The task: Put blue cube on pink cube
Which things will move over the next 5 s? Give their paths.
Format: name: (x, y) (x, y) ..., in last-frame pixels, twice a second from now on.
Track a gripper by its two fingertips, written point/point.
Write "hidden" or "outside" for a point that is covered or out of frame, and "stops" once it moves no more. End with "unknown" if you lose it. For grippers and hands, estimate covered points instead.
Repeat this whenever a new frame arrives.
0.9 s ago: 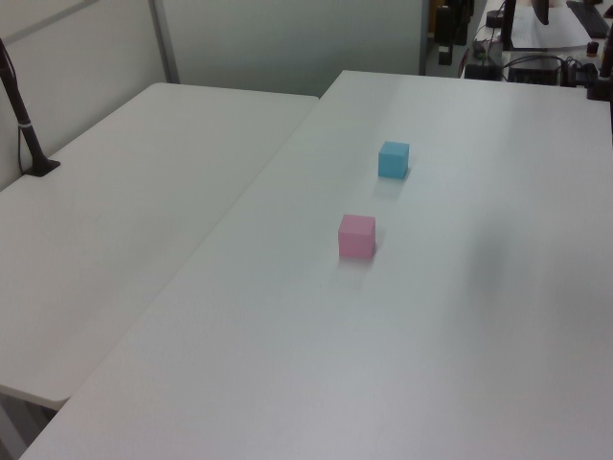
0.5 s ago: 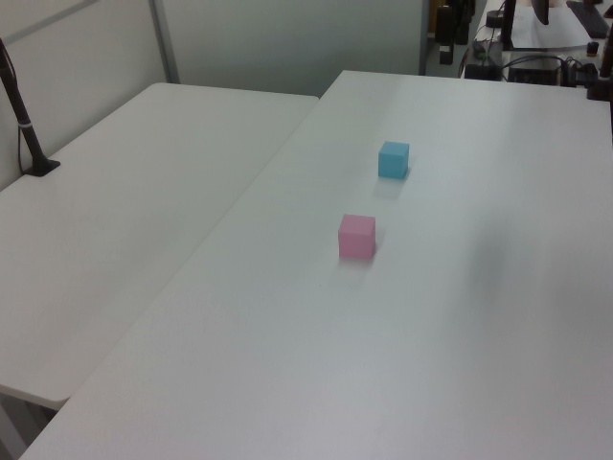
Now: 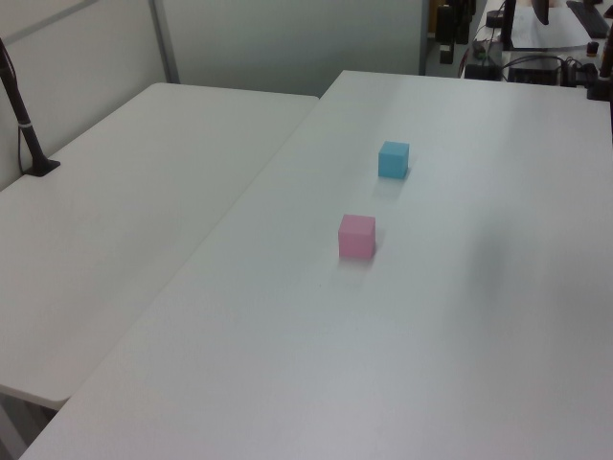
blue cube: (394, 160) (394, 160) (394, 160) (394, 160) (394, 160) (394, 160) (394, 160) (391, 155) (401, 113) (397, 95) (375, 115)
gripper: (461, 46)/(446, 64) (461, 46)/(446, 65) (467, 45)/(453, 63) (446, 61)/(432, 79) (423, 98)/(409, 116) (410, 134)/(399, 153) (405, 149)/(395, 167) (399, 148)/(393, 161) (407, 111)/(401, 123) (416, 77)/(409, 89) (382, 107)/(374, 120)

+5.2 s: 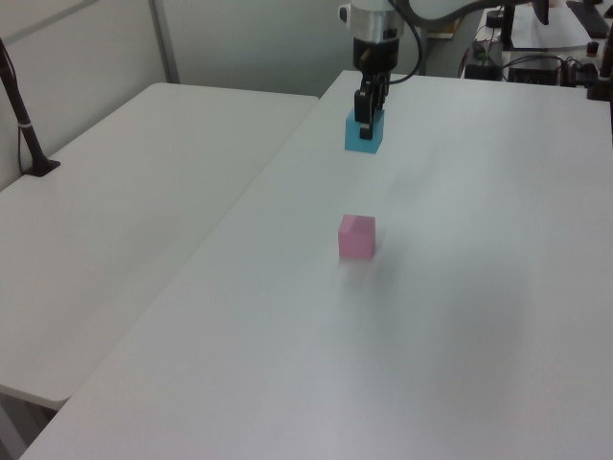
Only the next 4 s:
blue cube: (364, 130) (364, 154) (357, 186) (355, 202) (355, 206) (357, 210) stops
gripper: (375, 125)/(366, 139) (375, 147)/(366, 162) (368, 180)/(359, 196) (366, 195)/(358, 210) (364, 200)/(357, 216) (369, 197)/(360, 221) (368, 192)/(358, 219) (385, 151)/(374, 177) (432, 81)/(416, 104)

